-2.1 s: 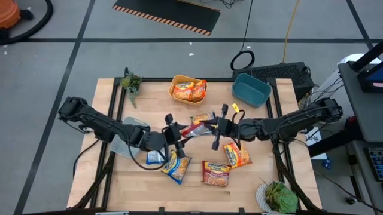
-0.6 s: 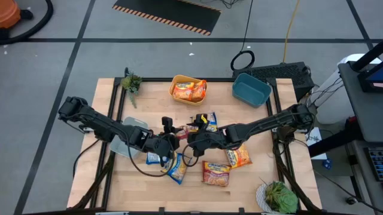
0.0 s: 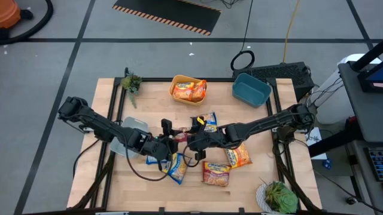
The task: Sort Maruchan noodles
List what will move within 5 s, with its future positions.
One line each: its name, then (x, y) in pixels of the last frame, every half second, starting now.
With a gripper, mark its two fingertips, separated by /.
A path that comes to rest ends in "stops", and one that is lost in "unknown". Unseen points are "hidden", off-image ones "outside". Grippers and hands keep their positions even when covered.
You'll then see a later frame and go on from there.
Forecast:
dark red noodle packet: (182, 134) (189, 125) (218, 93) (241, 83) (247, 84) (248, 89) stops
robot's left gripper: (182, 132)/(182, 139) (176, 122)/(180, 136) (161, 109)/(168, 123) (161, 110)/(168, 123) (162, 110)/(168, 123) (162, 110)/(169, 123) (166, 114)/(172, 129) (168, 120)/(172, 135) (168, 124)/(171, 139) stops
robot's right gripper: (186, 137)/(185, 131) (191, 127)/(192, 123) (217, 94)/(220, 90) (241, 84)/(246, 82) (251, 85)/(256, 84) (255, 88)/(262, 88) (238, 89)/(250, 85) (220, 123)/(227, 113) (216, 177)/(215, 162) (209, 175)/(210, 161) (222, 150)/(228, 139)

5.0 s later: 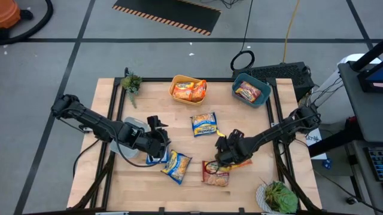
orange noodle packet: (238, 155) (240, 156) (239, 155) (229, 148) (215, 118) (210, 110) (209, 109) (209, 109) (204, 103) (197, 96) (190, 87)
robot's left gripper: (168, 126)/(171, 141) (167, 126)/(169, 141) (167, 126)/(169, 141) (176, 125)/(180, 140) (190, 120)/(197, 135) (199, 115)/(206, 130) (199, 111)/(208, 123) (203, 103)/(212, 115) (205, 104)/(209, 110) (200, 103)/(203, 108) (185, 88)/(185, 93)
robot's right gripper: (222, 150)/(228, 139) (227, 148)/(233, 139) (230, 145)/(230, 145) (214, 134)/(214, 134) (212, 109)/(212, 109) (207, 105)/(207, 105) (207, 104)/(207, 104) (207, 104)/(207, 104) (207, 104)/(207, 104) (210, 107)/(212, 104) (226, 115)/(229, 109)

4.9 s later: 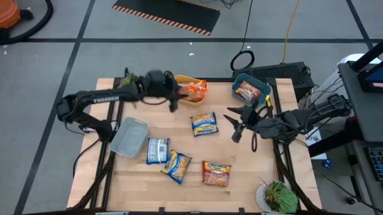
orange noodle packet: (192, 91) (187, 77) (188, 78) (187, 84) (183, 85) stops
blue noodle packet: (204, 124) (204, 124) (204, 124) (204, 124) (204, 124) (204, 124) (204, 124) (203, 125) (200, 126) (199, 124) (194, 117)
robot's left gripper: (187, 90)/(188, 96) (182, 72)/(183, 75) (184, 78)/(186, 80) (182, 83)/(186, 86) (169, 80)/(175, 85) (155, 96)/(161, 105) (154, 107)/(159, 117) (155, 111)/(159, 120) (155, 110)/(159, 120) (155, 110)/(159, 120) (163, 112)/(167, 121)
robot's right gripper: (224, 114)/(228, 108) (228, 111)/(232, 105) (228, 109)/(232, 103) (228, 111)/(232, 105) (222, 116)/(225, 110) (211, 121)/(213, 116) (211, 125)/(214, 120) (213, 131)/(216, 123) (210, 132)/(212, 125) (211, 128)/(211, 127) (203, 120)/(204, 119)

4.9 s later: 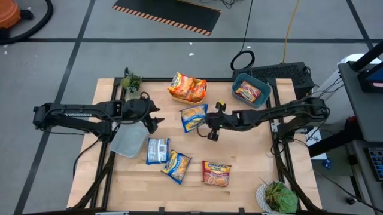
blue noodle packet: (194, 118) (190, 117) (187, 117) (188, 119) (187, 119) (186, 117) (181, 115) (163, 118) (136, 122) (134, 126) (135, 127)
robot's left gripper: (160, 110)/(164, 119) (171, 117)/(172, 127) (172, 111)/(174, 120) (180, 114)/(183, 123) (182, 114)/(185, 124) (184, 116)/(185, 123) (183, 118)/(184, 122) (157, 117)/(158, 121) (134, 124)/(135, 128) (130, 127)/(132, 130) (131, 129)/(134, 132)
robot's right gripper: (205, 121)/(205, 120) (201, 115)/(201, 114) (199, 118)/(200, 117) (198, 118)/(198, 117) (198, 114)/(199, 114) (198, 114)/(198, 114) (198, 115)/(199, 113) (207, 112)/(211, 106) (210, 113)/(213, 107) stops

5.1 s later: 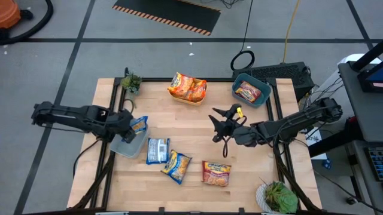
blue noodle packet: (135, 128) (134, 137) stops
robot's left gripper: (131, 129)/(134, 132) (135, 128)/(140, 133) (146, 125)/(150, 131) (159, 140)/(161, 149) (164, 147)/(165, 155) stops
robot's right gripper: (209, 115)/(213, 109) (198, 141)/(199, 133) (188, 156)/(188, 148) (206, 176)/(207, 168) (221, 195)/(224, 187) (227, 191)/(230, 184) (234, 186)/(237, 176) (230, 184)/(233, 175) (229, 181)/(231, 175) (226, 180)/(230, 171) (226, 173)/(226, 172)

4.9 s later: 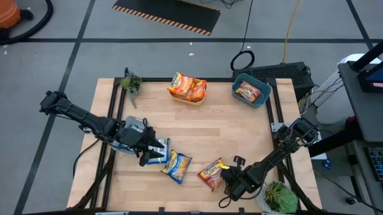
dark red noodle packet: (214, 174) (211, 149) (217, 118) (235, 86) (244, 77) (245, 80) (246, 83) (248, 85) stops
robot's left gripper: (164, 148)/(164, 156) (164, 148)/(164, 156) (165, 145)/(165, 154) (167, 140)/(167, 149) (167, 137)/(168, 146) (167, 137)/(167, 146) (167, 138)/(167, 147) (167, 138)/(167, 148) (172, 150)/(171, 160) (175, 153)/(172, 163) (171, 161)/(166, 170)
robot's right gripper: (227, 174)/(227, 173) (220, 154)/(220, 154) (225, 118)/(225, 118) (250, 85)/(250, 85) (256, 77)/(256, 77) (254, 79)/(255, 78) (259, 76)/(265, 71) (232, 103)/(239, 95) (220, 133)/(224, 123) (221, 144)/(223, 134) (221, 148)/(224, 138)

